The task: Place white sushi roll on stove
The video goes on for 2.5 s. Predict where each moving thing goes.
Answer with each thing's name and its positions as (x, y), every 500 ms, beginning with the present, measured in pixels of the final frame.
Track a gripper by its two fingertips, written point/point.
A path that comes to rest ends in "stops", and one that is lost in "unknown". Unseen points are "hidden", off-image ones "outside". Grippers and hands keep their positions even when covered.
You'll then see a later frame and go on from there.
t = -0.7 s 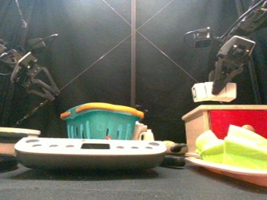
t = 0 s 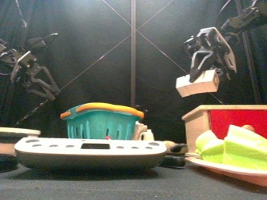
white sushi roll: (197, 83) (173, 84) (145, 87) (117, 96) (106, 109) (107, 118)
left gripper: (59, 92)/(55, 99) (55, 94)/(52, 102) (51, 95)/(49, 105) (48, 95)/(47, 106) stops
right gripper: (191, 82)/(204, 83) (163, 85)/(182, 85) (130, 89)/(155, 90) (100, 100)/(129, 102) (89, 116)/(121, 117) (90, 124)/(122, 126)

